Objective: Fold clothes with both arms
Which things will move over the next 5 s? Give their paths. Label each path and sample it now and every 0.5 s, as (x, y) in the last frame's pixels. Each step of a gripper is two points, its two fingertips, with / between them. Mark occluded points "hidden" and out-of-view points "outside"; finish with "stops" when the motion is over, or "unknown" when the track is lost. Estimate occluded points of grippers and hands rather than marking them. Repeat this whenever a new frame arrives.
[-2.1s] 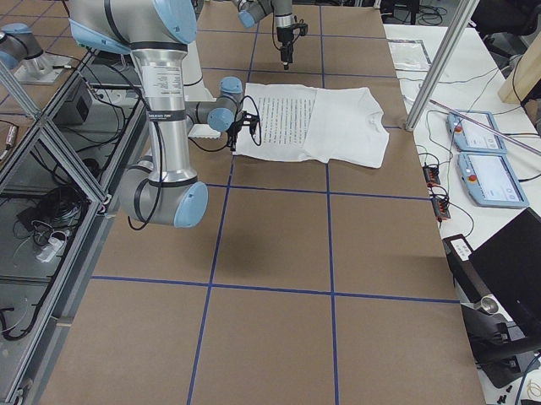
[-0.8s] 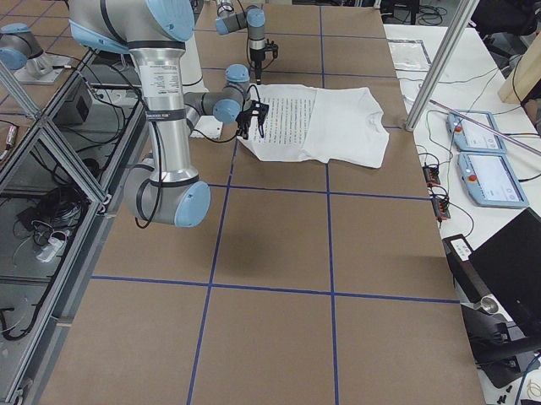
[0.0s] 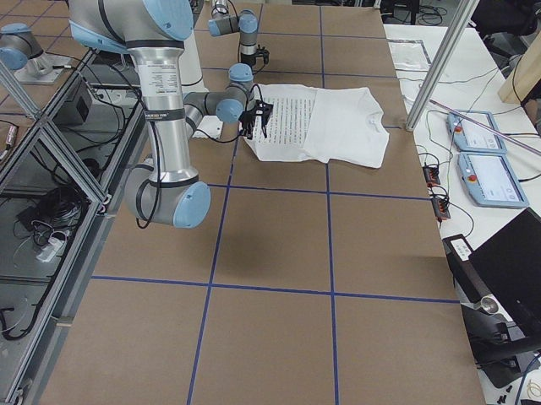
robot's left gripper: (249, 80)/(248, 89) (251, 80)/(251, 89) (253, 80)/(253, 89) (252, 81)/(252, 89) (252, 83)/(252, 89) (251, 85)/(252, 89) (251, 85)/(251, 89) (251, 86)/(251, 88) (250, 87)/(250, 87) (249, 77)/(249, 77) (250, 74)/(250, 74)

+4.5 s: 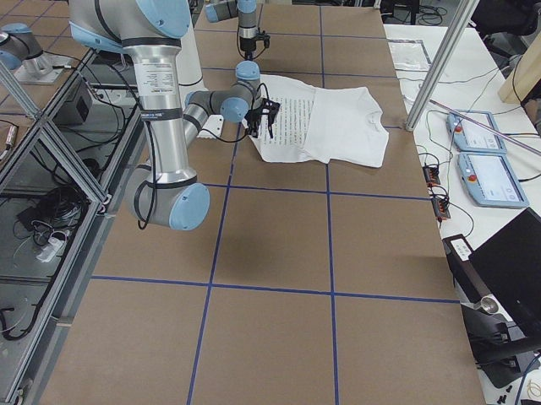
white printed T-shirt: (317, 122) (314, 121) (311, 120) (304, 117) (298, 119) (293, 120) (301, 120) (306, 120) stops
robot's left gripper: (249, 77)/(249, 77) (250, 74)/(250, 74) (244, 68)/(244, 68) (236, 62)/(236, 62) (222, 51)/(222, 51) (240, 57)/(240, 57) (277, 52)/(277, 53) (294, 56)/(294, 56) (310, 63)/(310, 63) (318, 67)/(318, 67) (325, 67)/(325, 68)
robot's right gripper: (256, 137)/(256, 138) (258, 132)/(257, 132) (253, 124)/(253, 124) (230, 110)/(229, 110) (216, 101)/(215, 101) (244, 108)/(243, 108) (287, 114)/(286, 114) (315, 116)/(315, 117) (330, 128)/(330, 128) (336, 132)/(336, 132) (343, 134)/(343, 135)

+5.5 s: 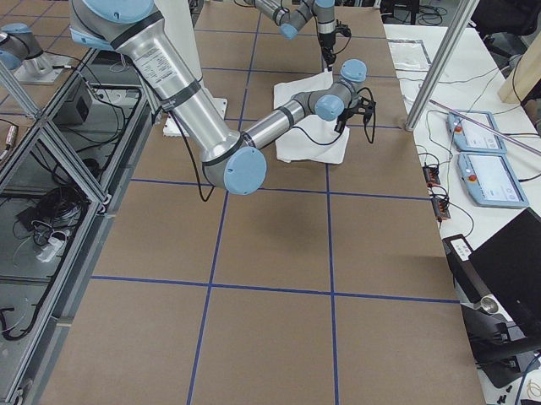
white printed T-shirt: (310, 121) (310, 123) (310, 123) (310, 123) (310, 123) (310, 123) (310, 123) (310, 124) (305, 130) (290, 138) (267, 146)
robot's right gripper: (339, 132)/(339, 132) (337, 130)/(335, 133) (332, 120)/(328, 135) (302, 124)/(297, 141) (299, 140)/(294, 155) (292, 142)/(287, 158) (286, 147)/(282, 160) (283, 151)/(282, 155) (277, 153)/(277, 154) (260, 158)/(260, 158) (217, 148)/(217, 148)

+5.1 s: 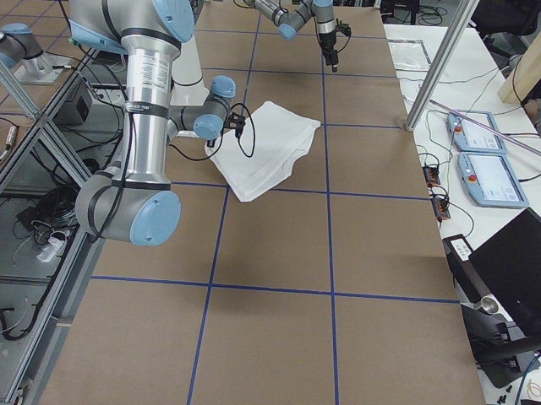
white printed T-shirt: (263, 148) (257, 149) (252, 150) (251, 150) (251, 150) (251, 150) (251, 150) (253, 149) (257, 145) (261, 141) (275, 134)
robot's left gripper: (328, 66)/(334, 72) (327, 69)/(332, 75) (321, 74)/(325, 80) (304, 81)/(309, 86) (276, 91)/(283, 97) (265, 101)/(271, 109) (262, 104)/(268, 112) (263, 107)/(266, 112) (264, 109)/(264, 109) (276, 102)/(276, 102) (300, 93)/(301, 94)
robot's right gripper: (210, 146)/(210, 146) (204, 132)/(203, 136) (245, 99)/(242, 117) (274, 95)/(270, 116) (281, 93)/(278, 114) (283, 92)/(280, 113) (283, 93)/(280, 114) (284, 93)/(281, 114) (284, 93)/(282, 114) (286, 94)/(283, 115) (289, 95)/(286, 116)

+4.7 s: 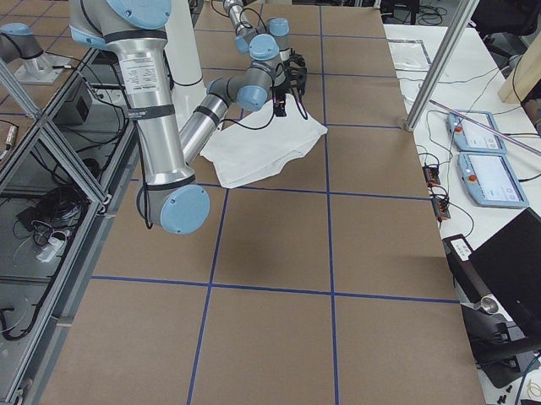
white printed T-shirt: (263, 140) (281, 132) (296, 128) (311, 126) stops
robot's left gripper: (283, 99)/(284, 99) (309, 93)/(309, 93) (335, 98)/(335, 98) (352, 100)/(353, 101) (356, 99)/(357, 101) (362, 86)/(367, 92) (360, 73)/(365, 78) (337, 57)/(340, 61) (319, 61)/(320, 64) (311, 64)/(311, 68) (309, 64)/(310, 69)
robot's right gripper: (287, 94)/(284, 115) (290, 96)/(287, 117) (292, 98)/(288, 118) (292, 97)/(288, 118) (293, 98)/(290, 119) (297, 102)/(293, 122) (304, 105)/(301, 123) (310, 113)/(309, 128) (309, 119)/(309, 131) (297, 124)/(297, 135) (292, 131)/(292, 141)

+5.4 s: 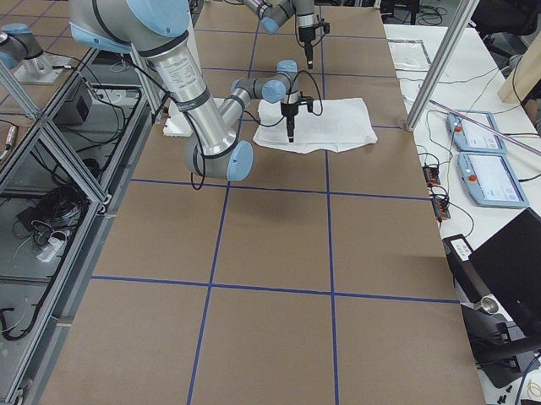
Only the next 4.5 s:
robot's left gripper: (309, 65)/(310, 69) (309, 65)/(310, 70) (310, 66)/(311, 71) (311, 69)/(312, 73) (312, 70)/(313, 74) (311, 71)/(312, 75) (310, 72)/(311, 76) (291, 84)/(295, 88) (271, 92)/(277, 98) (259, 95)/(266, 103)
robot's right gripper: (291, 132)/(291, 142) (290, 135)/(290, 145) (290, 135)/(290, 145) (289, 136)/(289, 146) (291, 140)/(291, 150) (291, 149)/(293, 159) (290, 141)/(292, 153) (286, 125)/(288, 138) (286, 116)/(287, 131) (287, 115)/(287, 131)

